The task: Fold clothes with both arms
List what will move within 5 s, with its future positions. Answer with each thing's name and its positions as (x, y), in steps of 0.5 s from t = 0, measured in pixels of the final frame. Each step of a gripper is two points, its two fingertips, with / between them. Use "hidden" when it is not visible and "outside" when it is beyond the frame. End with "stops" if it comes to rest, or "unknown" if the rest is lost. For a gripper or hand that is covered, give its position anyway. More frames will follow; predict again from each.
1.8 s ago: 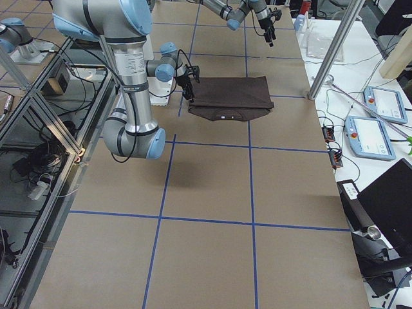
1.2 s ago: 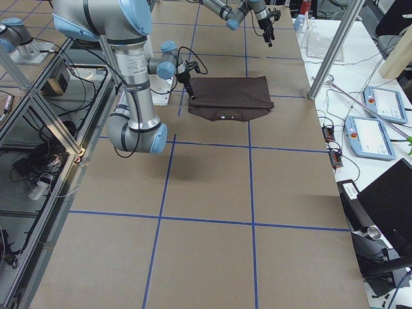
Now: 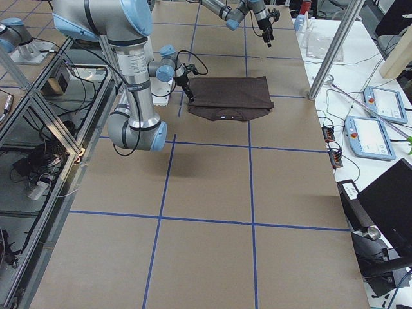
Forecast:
robot's right gripper: (189, 97)/(193, 102) (190, 98)/(192, 101) (193, 99)/(193, 99) (193, 97)/(193, 97) (194, 99)/(194, 99) (190, 111)/(190, 111) (189, 106)/(190, 111) (190, 102)/(193, 111) (188, 107)/(190, 112) (189, 110)/(189, 110) (187, 116)/(187, 116)

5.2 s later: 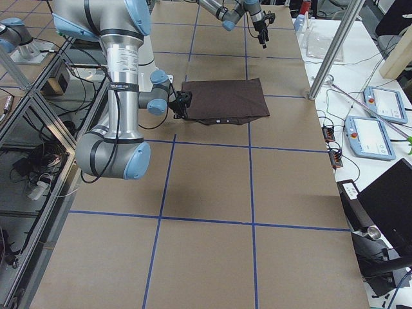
robot's left gripper: (267, 43)/(264, 49) (266, 43)/(264, 49) (251, 50)/(250, 53) (214, 65)/(216, 66) (194, 76)/(196, 78) (185, 80)/(187, 82) (183, 81)/(185, 83) stops
robot's right gripper: (185, 118)/(185, 118) (187, 109)/(185, 116) (202, 98)/(198, 112) (213, 98)/(209, 113) stops

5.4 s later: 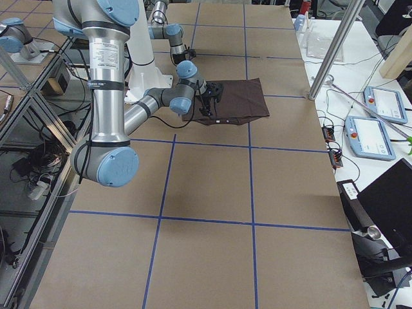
dark brown T-shirt: (225, 101) (224, 100) (223, 99) (222, 99) (222, 99) (222, 98) (222, 98) (222, 98) (223, 98) (222, 96) (219, 93)
robot's left gripper: (185, 84)/(185, 84) (187, 79)/(187, 79) (187, 74)/(187, 74) (186, 75)/(186, 75) (185, 75)/(185, 75) (185, 75)/(185, 75) (185, 75)/(185, 75) (185, 75)/(185, 75) (185, 75)/(185, 75) (184, 72)/(184, 72) (185, 67)/(186, 67)
robot's right gripper: (216, 99)/(211, 115) (215, 98)/(209, 113) (207, 95)/(200, 108) (202, 97)/(195, 107) (200, 101)/(194, 110) (198, 105)/(192, 113) (196, 108)/(191, 115) (196, 110)/(192, 115) (196, 111)/(193, 114) (197, 108)/(197, 109) (197, 100)/(197, 100)

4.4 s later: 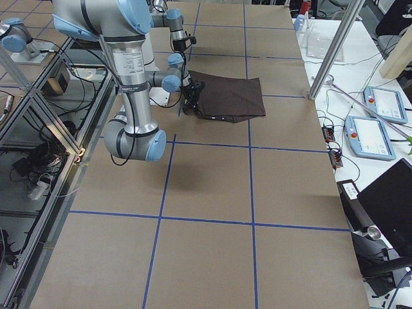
dark brown T-shirt: (223, 97) (219, 93) (216, 90) (215, 90) (222, 92) (225, 93) (228, 95) (229, 95) stops
robot's left gripper: (185, 73)/(185, 73) (185, 69)/(185, 69) (183, 52)/(183, 52) (200, 51)/(200, 51) (225, 58)/(225, 59) (238, 67)/(238, 67) (242, 72)/(242, 72) (245, 65)/(245, 68) (247, 55)/(246, 61) stops
robot's right gripper: (197, 109)/(197, 110) (198, 103)/(197, 104) (193, 87)/(192, 88) (202, 88)/(201, 89) (220, 94)/(219, 94) (231, 100)/(231, 101) (235, 103)/(234, 103) (237, 91)/(234, 99) (227, 82)/(225, 92) (223, 90)/(223, 99) (234, 96)/(234, 104)

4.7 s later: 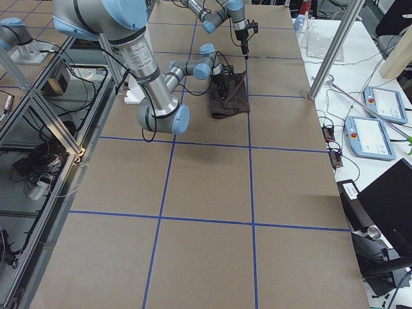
dark brown T-shirt: (229, 95) (233, 96) (237, 98) stops
robot's left gripper: (247, 54)/(246, 60) (247, 54)/(246, 60) (246, 54)/(246, 60) (245, 60)/(246, 66) (252, 71)/(254, 74) (256, 76)/(257, 78) (257, 77)/(257, 77) (258, 75)/(258, 75) (256, 73)/(258, 77) (254, 76)/(255, 79) (253, 79)/(253, 80)
robot's right gripper: (225, 92)/(225, 101) (242, 96)/(242, 104) (260, 94)/(260, 102) (266, 85)/(267, 96) (269, 87)/(269, 99) (269, 89)/(269, 100) stops

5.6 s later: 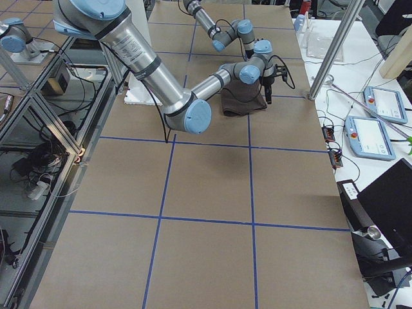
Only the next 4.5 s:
robot's left gripper: (258, 74)/(258, 74) (260, 70)/(260, 72) (256, 47)/(254, 53) (251, 15)/(247, 22) outside/(238, 6) outside outside stops
robot's right gripper: (269, 92)/(269, 104) (269, 93)/(270, 105) (275, 103)/(277, 115) (276, 132)/(283, 147) (249, 173)/(258, 193) (208, 195)/(211, 218) (204, 197)/(204, 220) (204, 199)/(204, 222) stops

